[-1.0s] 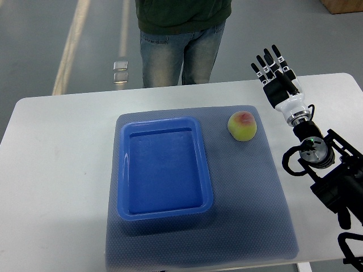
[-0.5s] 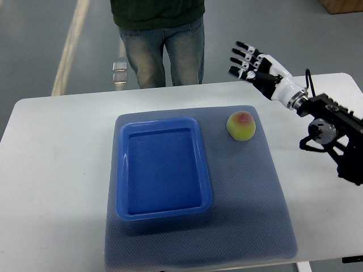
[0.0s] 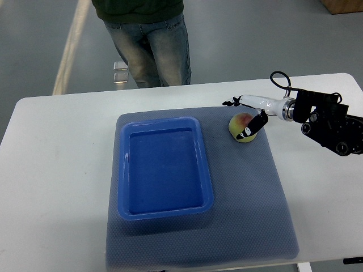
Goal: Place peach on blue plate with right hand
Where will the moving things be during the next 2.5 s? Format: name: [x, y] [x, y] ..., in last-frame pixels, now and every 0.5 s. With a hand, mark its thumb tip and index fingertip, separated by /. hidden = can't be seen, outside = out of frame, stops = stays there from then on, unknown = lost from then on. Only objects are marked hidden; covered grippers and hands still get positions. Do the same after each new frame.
yellow-red peach: [242, 126] [239, 113] [236, 99] [220, 107] [194, 129] [168, 151]
right robot hand: [238, 138]/[224, 104] [236, 124]/[223, 95] [233, 110]/[221, 87] [218, 102]/[205, 76] [194, 98]/[179, 63] [171, 94]/[154, 50]

